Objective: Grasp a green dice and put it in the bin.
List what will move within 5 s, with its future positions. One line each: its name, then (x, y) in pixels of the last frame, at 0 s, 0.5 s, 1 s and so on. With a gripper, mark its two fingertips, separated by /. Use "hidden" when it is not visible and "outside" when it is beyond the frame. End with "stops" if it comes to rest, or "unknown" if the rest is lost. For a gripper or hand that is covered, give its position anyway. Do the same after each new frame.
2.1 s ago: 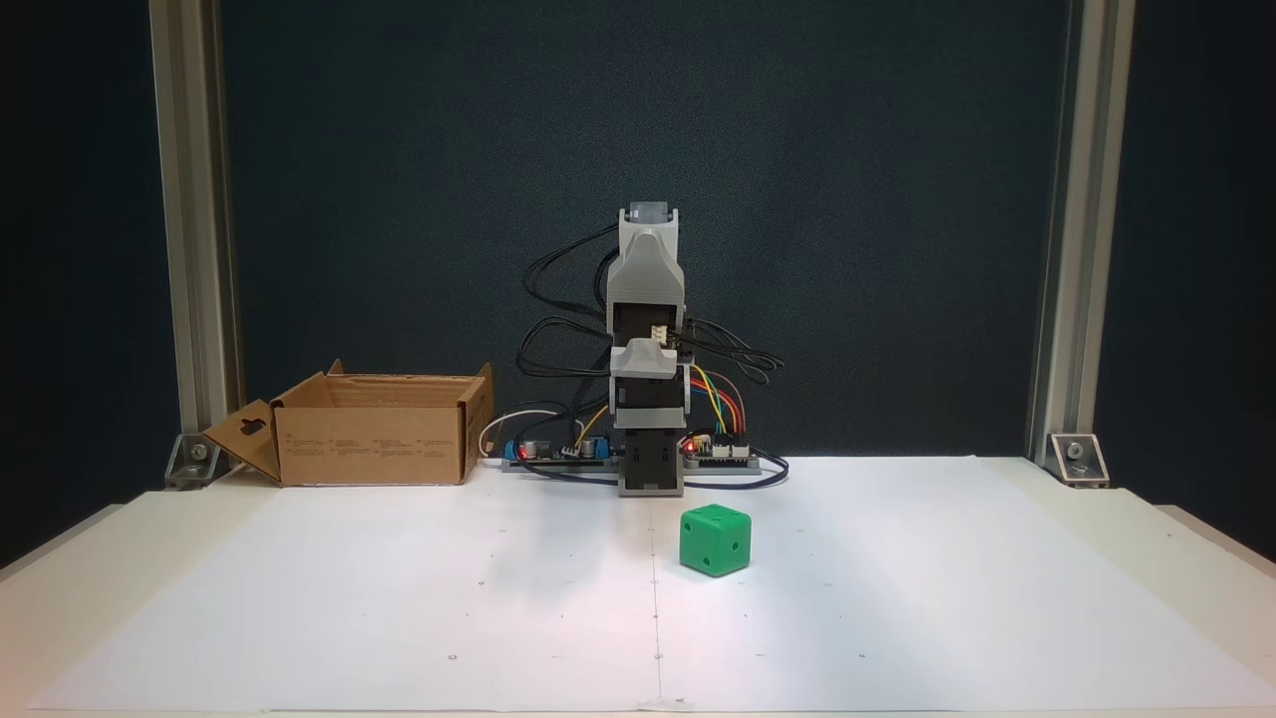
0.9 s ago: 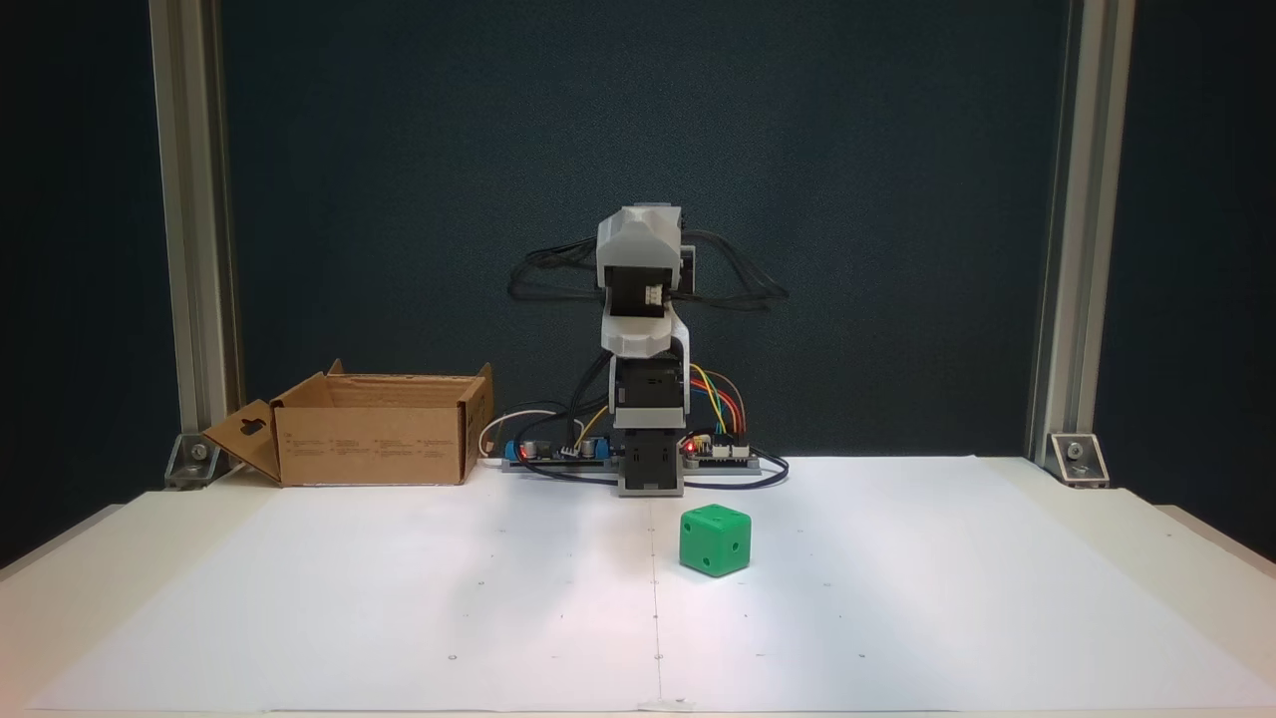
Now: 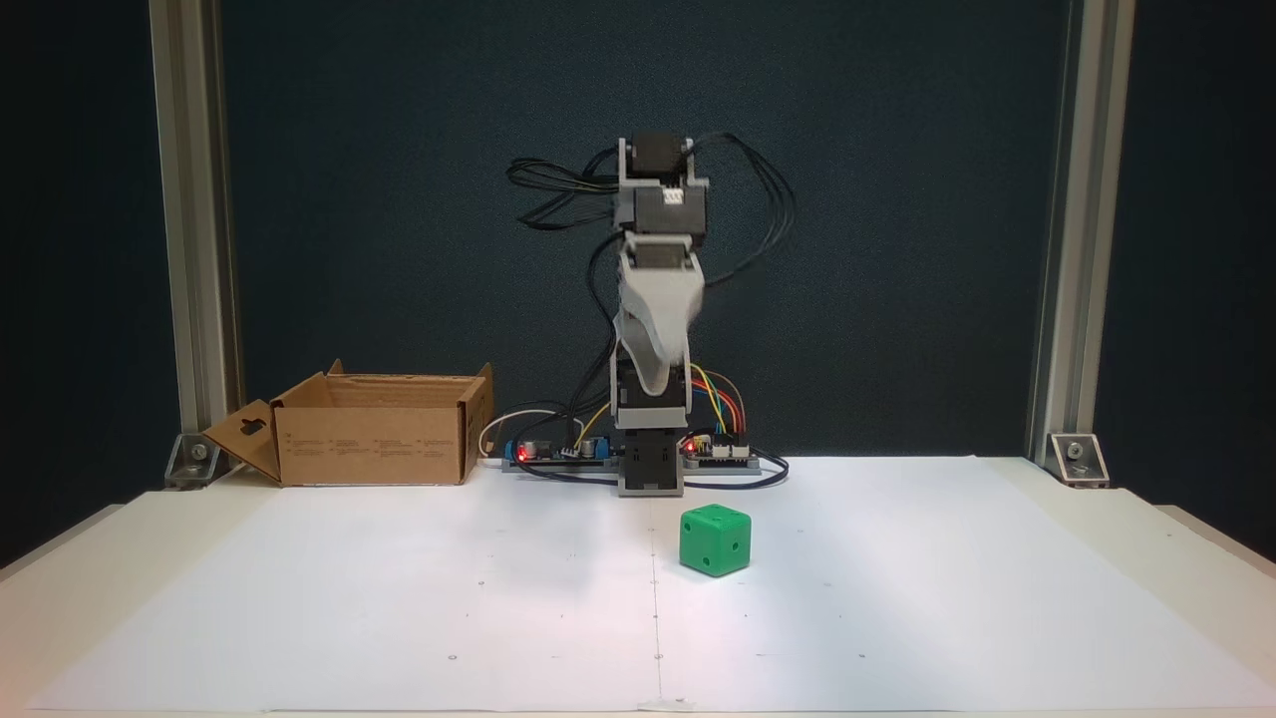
gripper: (681, 337)/(683, 373) (674, 389)/(692, 395) (700, 393)/(710, 397) (711, 408)/(718, 409) (677, 445)/(694, 435) (690, 444)/(708, 434) (697, 472)/(713, 460) (705, 488)/(719, 475) (719, 491)/(730, 482) (713, 529)/(725, 509) (705, 558)/(718, 532)

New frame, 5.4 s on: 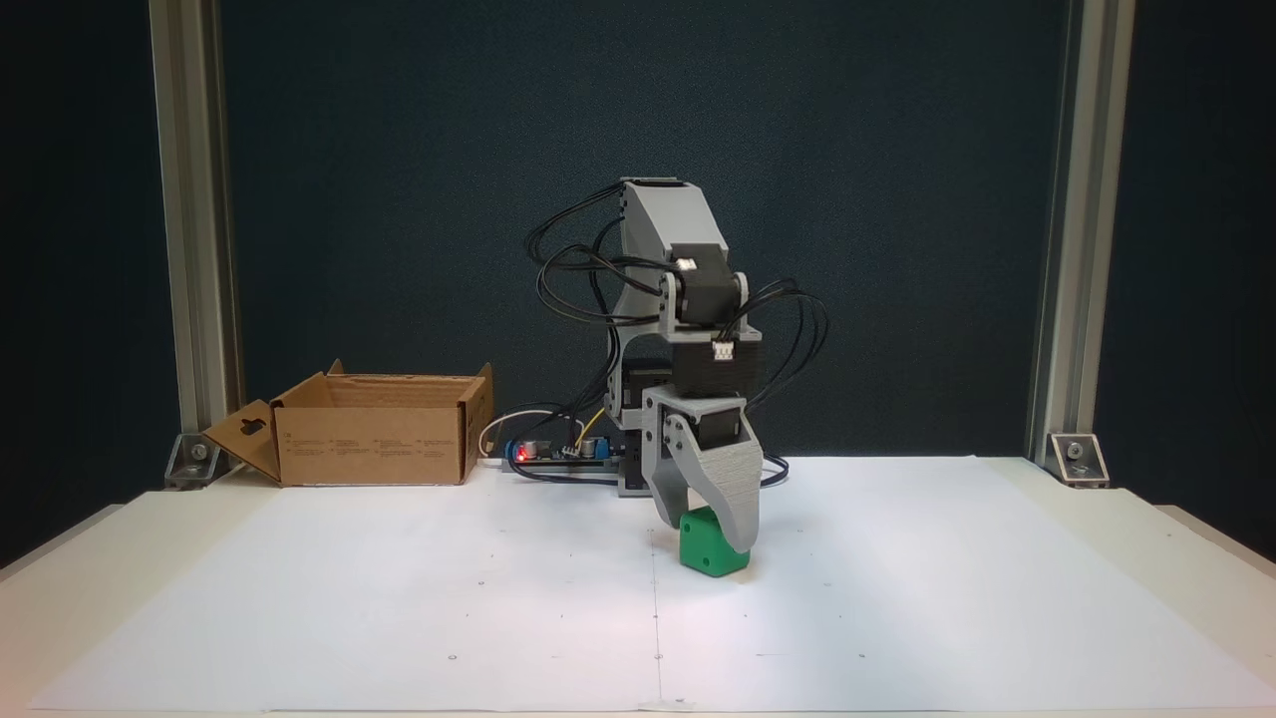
green dice: (714, 541) (712, 541) (697, 533) (680, 433) (540, 307) (415, 285) (389, 371) (371, 396) hidden hidden hidden
gripper: (707, 571)/(720, 546) (715, 582)/(724, 557) (720, 579)/(722, 565) (718, 456)/(723, 464) (516, 297)/(548, 317) (338, 279)/(366, 296) (339, 383)/(355, 393) (315, 412)/(330, 424) (317, 383)/(337, 401) (283, 241)/(309, 279) (299, 54)/(343, 134)

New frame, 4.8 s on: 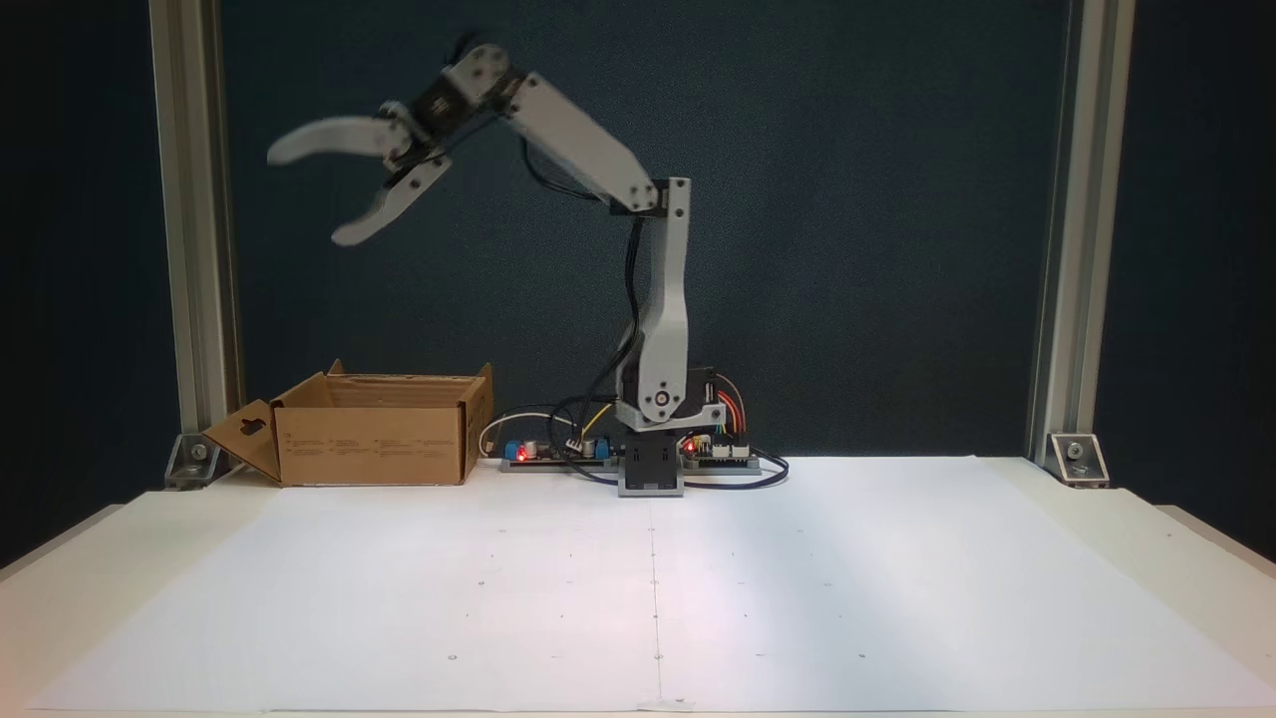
gripper: (247, 125)/(288, 187) outside/(569, 68) (677, 89)/(689, 181) (658, 281)/(672, 357) (646, 235)/(663, 326) (643, 208)/(660, 302) (632, 234)/(649, 324) (634, 184)/(650, 270) (635, 195)/(651, 276) (635, 187)/(650, 263) (636, 211)/(651, 290)

